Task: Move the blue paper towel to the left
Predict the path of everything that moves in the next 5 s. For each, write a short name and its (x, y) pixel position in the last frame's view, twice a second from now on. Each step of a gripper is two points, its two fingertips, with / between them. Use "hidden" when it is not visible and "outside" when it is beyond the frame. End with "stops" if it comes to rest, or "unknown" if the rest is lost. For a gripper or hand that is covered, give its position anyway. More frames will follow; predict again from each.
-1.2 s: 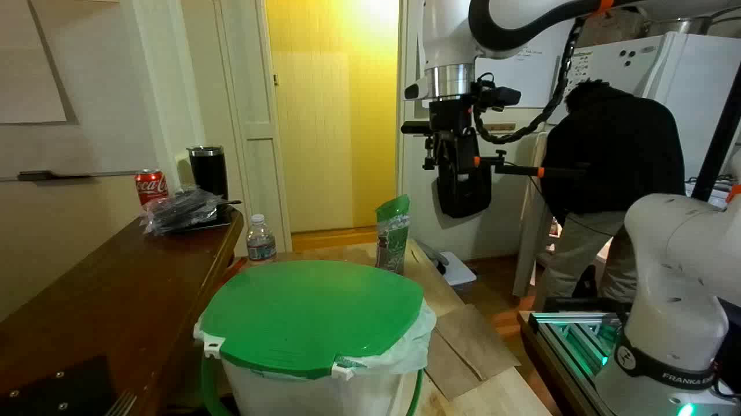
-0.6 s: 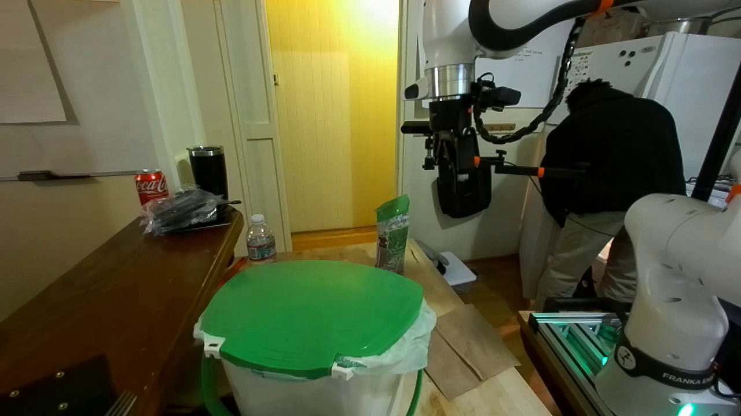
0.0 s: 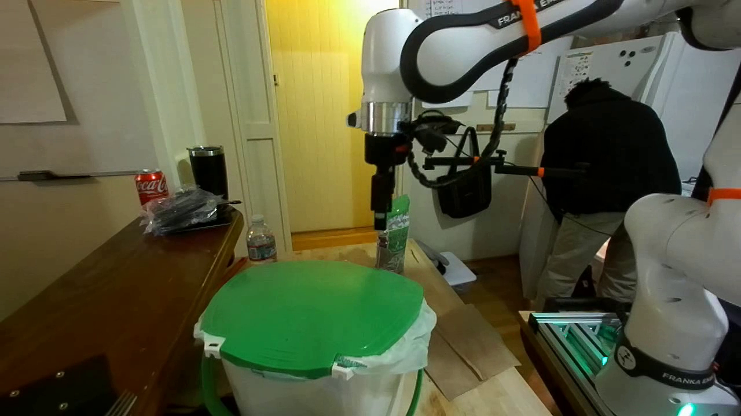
blue striped paper towel: hidden hidden hidden hidden hidden hidden (318, 256) (304, 188) (303, 136) (285, 143) (252, 193)
gripper: (385, 213)/(380, 230) (365, 248)/(349, 267) (360, 272)/(340, 292) (349, 282)/(327, 302) (349, 296)/(338, 307) (344, 297)/(344, 297) (334, 236)/(333, 236) (306, 125)/(306, 124) outside outside outside

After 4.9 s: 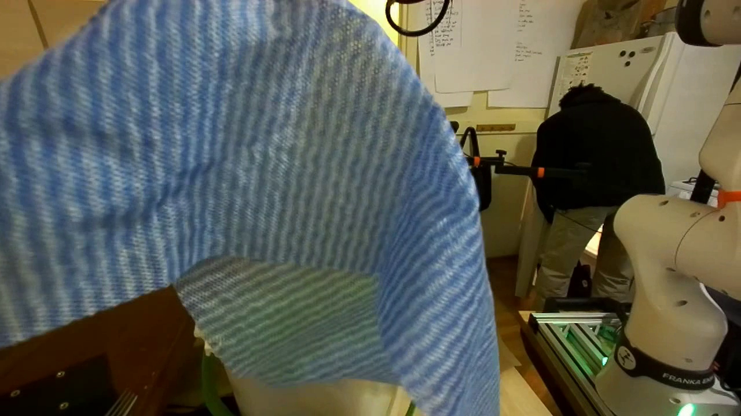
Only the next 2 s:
blue striped paper towel: (261, 191) (219, 210) (29, 376) hidden hidden

